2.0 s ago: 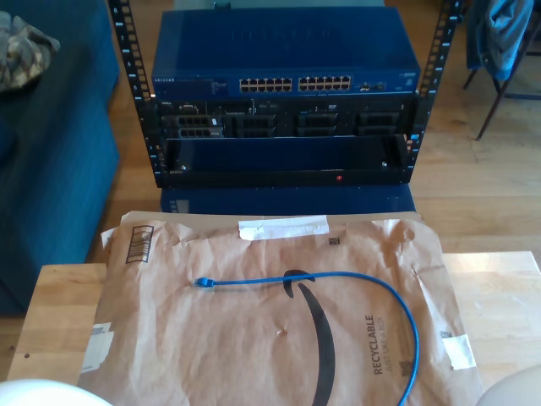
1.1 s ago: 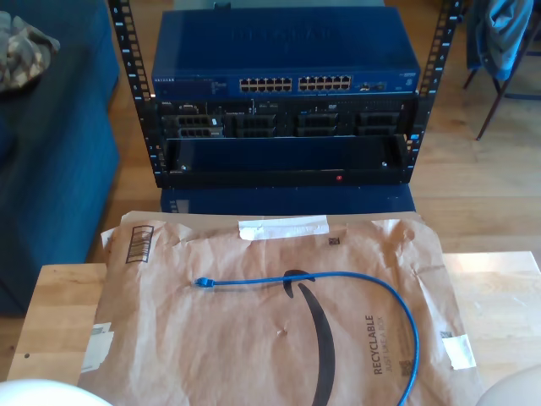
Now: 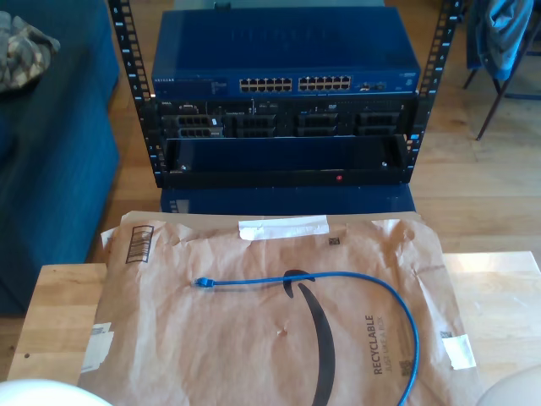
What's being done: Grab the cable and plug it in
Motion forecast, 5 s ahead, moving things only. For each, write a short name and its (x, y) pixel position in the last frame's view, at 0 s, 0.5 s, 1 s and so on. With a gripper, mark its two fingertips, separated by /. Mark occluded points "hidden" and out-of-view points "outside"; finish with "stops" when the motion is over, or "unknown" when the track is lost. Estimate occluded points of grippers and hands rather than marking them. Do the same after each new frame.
robot's left gripper: outside outside outside outside outside outside outside/(14, 269) (50, 300)/(68, 245) (72, 297)/(88, 245) (76, 295)/(91, 245) (81, 305)/(94, 255)
robot's right gripper: outside outside outside outside outside outside (482, 158)/(491, 209) (379, 146)/(385, 191) (300, 178)/(303, 226) (255, 233)/(257, 281) (233, 262)/(235, 307)

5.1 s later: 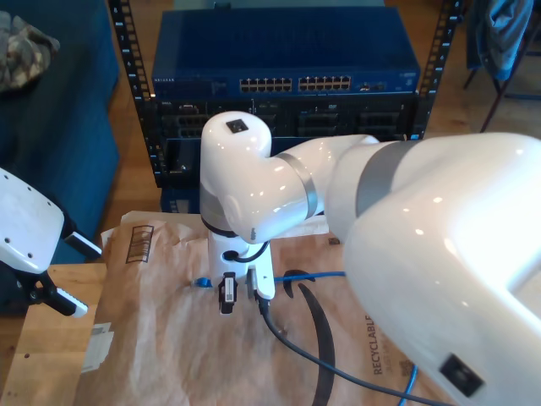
blue ethernet cable: (350, 274) (350, 274) (349, 274) (348, 274) (417, 274) (484, 277) (490, 290) (505, 270) (504, 243) (504, 219) (503, 216)
robot's left gripper: (82, 307)/(94, 258) (84, 314)/(96, 265) (84, 314)/(96, 265) (84, 315)/(96, 266) (102, 303)/(114, 254) (182, 264)/(195, 216) (215, 215)/(225, 165) (256, 183)/(269, 131) (278, 150)/(293, 97) (302, 119)/(318, 62) (323, 83)/(338, 20)
robot's right gripper: (229, 262)/(230, 306) (237, 271)/(235, 308) (236, 269)/(234, 297) (234, 280)/(234, 284) (288, 222)/(288, 226) (397, 222)/(396, 226) (411, 228)/(412, 233) (424, 180)/(423, 185) (430, 106)/(430, 112) (435, 65)/(434, 71) (433, 68)/(432, 73)

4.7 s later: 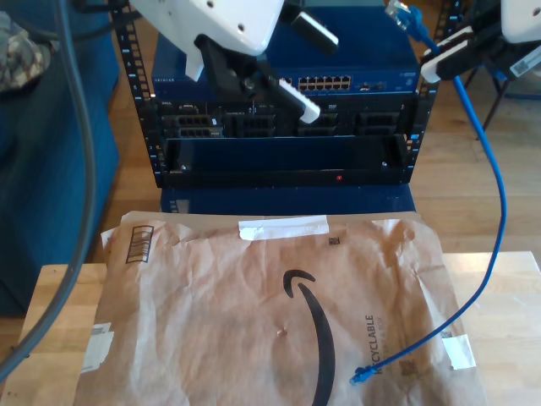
blue ethernet cable: (504, 211) (502, 218) (499, 222) (495, 222) (492, 222) (489, 222) (487, 222) (473, 220) (459, 222) (438, 221) (434, 198)
robot's left gripper: (309, 106)/(325, 47) (329, 78)/(344, 14) (355, 72)/(373, 6) (361, 63)/outside (373, 52)/(387, 1) (377, 58)/(388, 16) (382, 45)/(386, 28) (384, 41)/(386, 33) (384, 45)/(386, 37) (320, 49)/(321, 46) (292, 9)/(295, 9)
robot's right gripper: (434, 62)/(434, 67) (432, 70)/(432, 76) (429, 73)/(428, 79) (424, 72)/(424, 77) (423, 72)/(422, 78) (421, 71)/(420, 77) (421, 71)/(420, 77) (421, 71)/(420, 77) (431, 32)/(428, 99) outside/(440, 57) outside

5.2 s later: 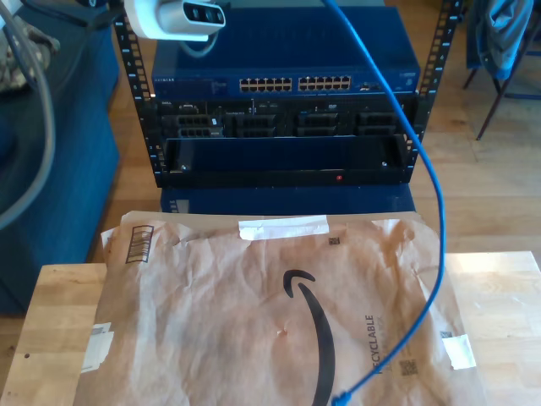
blue ethernet cable: (438, 186) (439, 186) (436, 186) (432, 186) (440, 184) (452, 181) (463, 178) (482, 189) (479, 201) (526, 229) (534, 248)
robot's left gripper: outside outside outside outside outside outside outside outside outside (96, 127)/(102, 131) outside
robot's right gripper: outside outside outside/(303, 29) outside/(297, 16) outside/(283, 5) outside outside outside outside/(296, 6) (393, 56)/(390, 65) (402, 102)/(400, 111)

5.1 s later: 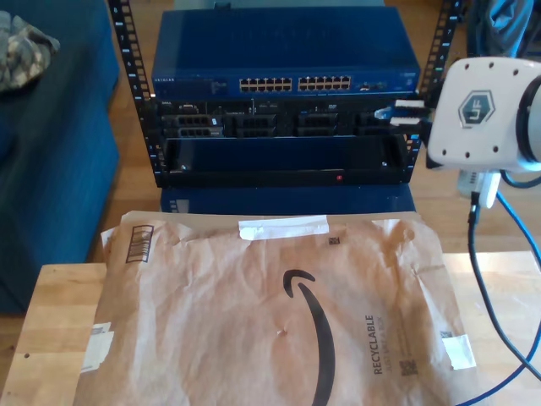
blue ethernet cable: (536, 252) (539, 257) (539, 255) (539, 254) (538, 257) (537, 260) (534, 258) (524, 239) (516, 231) (510, 241) (495, 237)
robot's right gripper: (405, 112)/(403, 120) (424, 143)/(422, 151) (431, 142)/(429, 150) (433, 146)/(431, 154) (448, 165)/(446, 172) (441, 184)/(439, 191) (425, 150)/(424, 157) (402, 118)/(402, 125) (394, 111)/(394, 118) (398, 128)/(398, 134) (400, 122)/(400, 128)

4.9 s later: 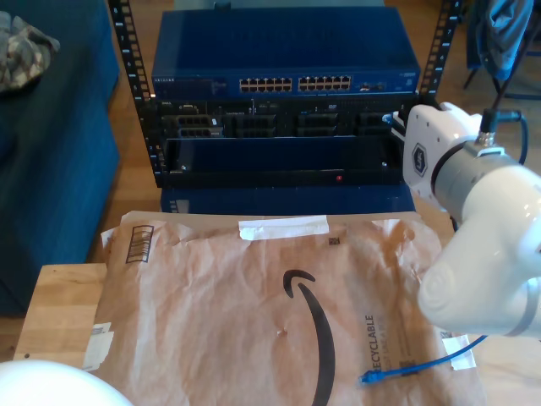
blue ethernet cable: (499, 239) (480, 233) (462, 227) (443, 222) (435, 217) (430, 209) (429, 205) (427, 206) (426, 205) stops
robot's right gripper: (404, 121)/(404, 128) (368, 107)/(368, 113) (361, 107)/(360, 112) (357, 96)/(357, 100) (350, 93)/(350, 98) (353, 92)/(352, 96) (356, 92)/(355, 96) (353, 93)/(352, 98) (349, 89)/(349, 94) (347, 88)/(346, 92) (358, 93)/(355, 111)

